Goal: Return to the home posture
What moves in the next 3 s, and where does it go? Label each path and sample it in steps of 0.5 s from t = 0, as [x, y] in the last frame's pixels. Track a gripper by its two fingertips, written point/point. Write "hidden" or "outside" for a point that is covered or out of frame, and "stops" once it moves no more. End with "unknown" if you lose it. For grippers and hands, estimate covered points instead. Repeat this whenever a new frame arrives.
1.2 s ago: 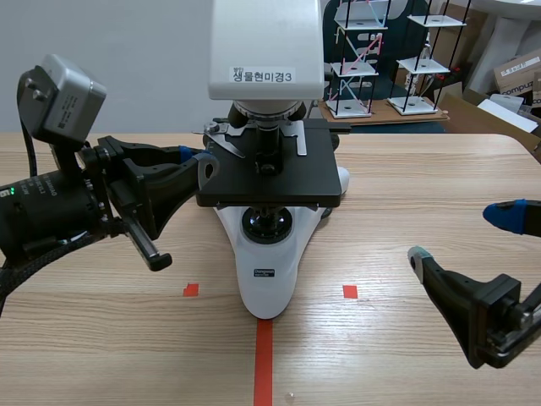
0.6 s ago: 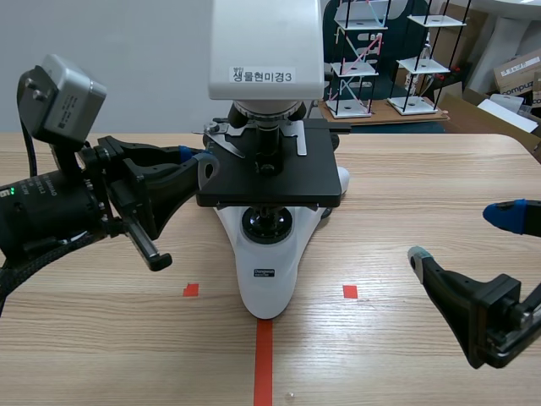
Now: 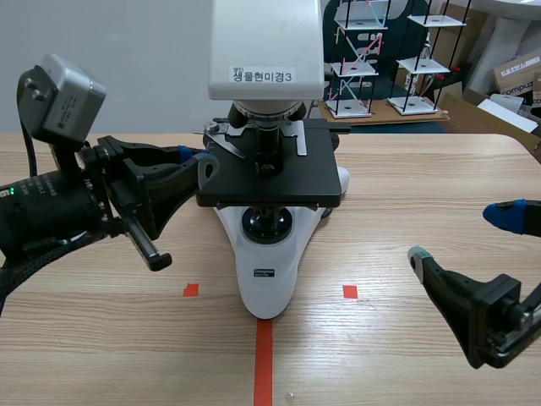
left gripper: [209, 156]/[213, 160] [142, 184]/[175, 211] [88, 214]/[150, 287] [75, 226]/[141, 307] stops

